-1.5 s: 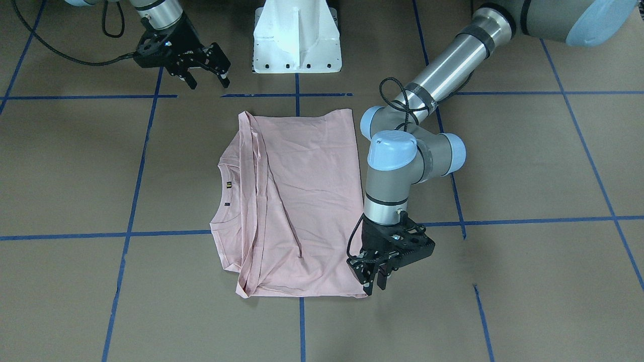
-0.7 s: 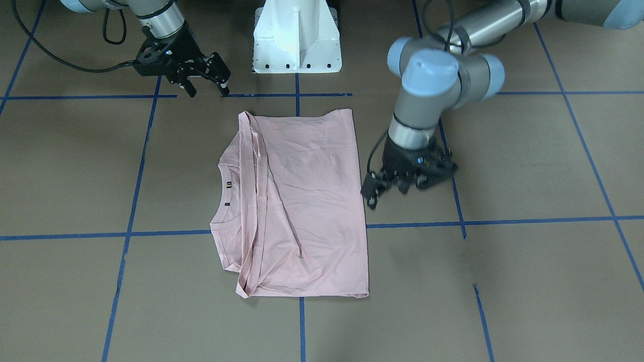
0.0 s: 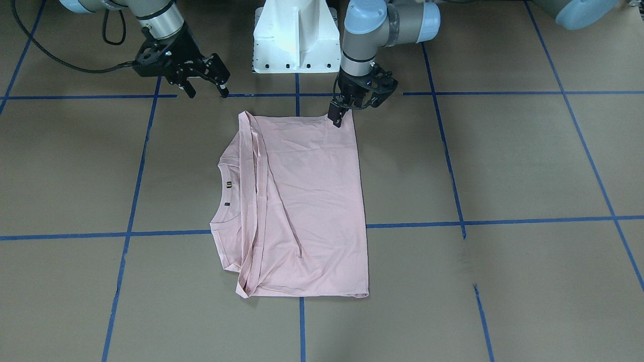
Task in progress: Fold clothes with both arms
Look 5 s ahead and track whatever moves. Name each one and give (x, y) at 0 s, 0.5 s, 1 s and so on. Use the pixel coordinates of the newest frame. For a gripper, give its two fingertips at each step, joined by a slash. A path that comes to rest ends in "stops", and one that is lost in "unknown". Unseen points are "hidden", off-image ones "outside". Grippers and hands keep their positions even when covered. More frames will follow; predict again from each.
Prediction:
robot's left gripper: (357, 109)/(338, 126) (354, 105)/(336, 122) (350, 113)/(340, 123) (343, 116)/(343, 117) stops
robot's right gripper: (226, 97)/(196, 97) (227, 97)/(196, 97) (227, 96)/(196, 97) (227, 102)/(197, 102) (247, 117)/(219, 109) (259, 128)/(231, 118) (264, 133)/(237, 123) (266, 134)/(238, 124) (266, 133)/(240, 124) (262, 133)/(245, 127) (255, 133)/(251, 131)

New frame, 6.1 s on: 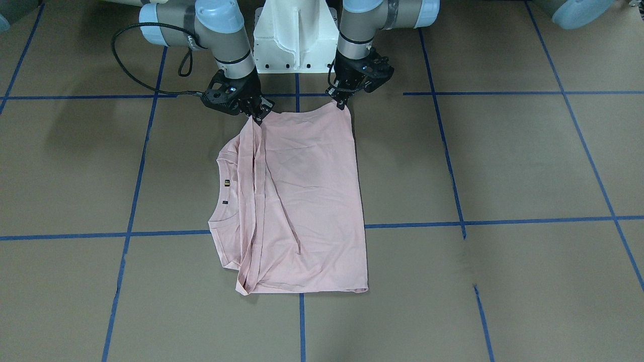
pink T-shirt: (294, 202) (298, 189) (302, 176) (306, 178) (309, 195) (303, 210) (294, 223) (291, 228) stops
robot's left gripper: (342, 97)/(342, 97) (343, 69)/(343, 69) (349, 89)/(348, 90) (356, 129)/(355, 129) (363, 156)/(363, 156) (390, 220)/(380, 229) (428, 232)/(403, 251) (447, 233)/(419, 250) (548, 235)/(515, 245) outside/(620, 214) outside
robot's right gripper: (262, 118)/(260, 117) (264, 96)/(262, 95) (263, 111)/(261, 111) (268, 151)/(266, 151) (273, 197)/(272, 196) (266, 249)/(265, 248) (253, 299)/(231, 284) (205, 326)/(167, 308) (46, 324)/outside outside outside

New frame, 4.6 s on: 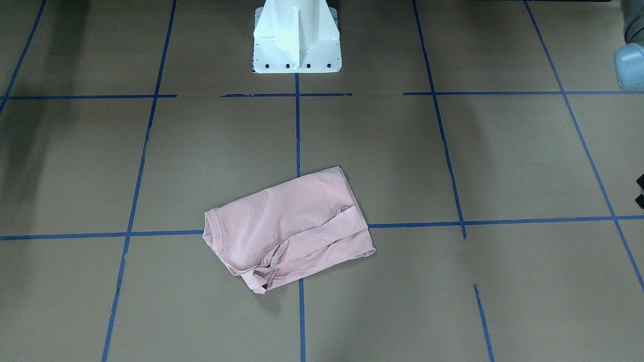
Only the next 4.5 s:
robot's left gripper: outside/(635, 209) outside outside outside outside outside outside outside stops

